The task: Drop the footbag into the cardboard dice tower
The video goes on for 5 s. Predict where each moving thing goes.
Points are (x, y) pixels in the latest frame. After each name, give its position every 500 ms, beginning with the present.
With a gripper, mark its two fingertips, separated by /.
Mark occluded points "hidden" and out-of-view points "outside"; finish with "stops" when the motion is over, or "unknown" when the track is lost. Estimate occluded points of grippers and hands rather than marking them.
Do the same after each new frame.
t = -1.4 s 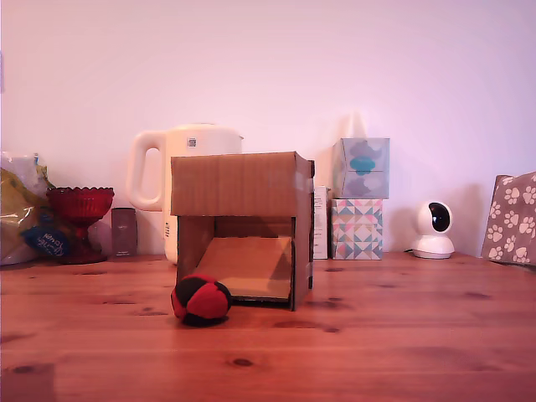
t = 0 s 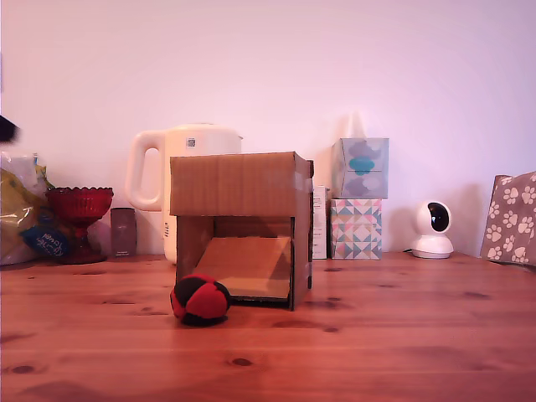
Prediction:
red and black footbag: (201, 300) (201, 300) (201, 300) (199, 300) (195, 300) (191, 301) (190, 205) (203, 123) (220, 68) (242, 149) (234, 263)
gripper: (8, 127)/(8, 126) (108, 188)/(109, 188) (134, 225)/(147, 218) (181, 251)/(225, 242) (192, 295)/(229, 294) (198, 300)/(208, 300) (177, 178)/(184, 174) (188, 47)/(196, 43) (229, 65)/(236, 61) (248, 130)/(255, 127) (233, 127)/(268, 111)

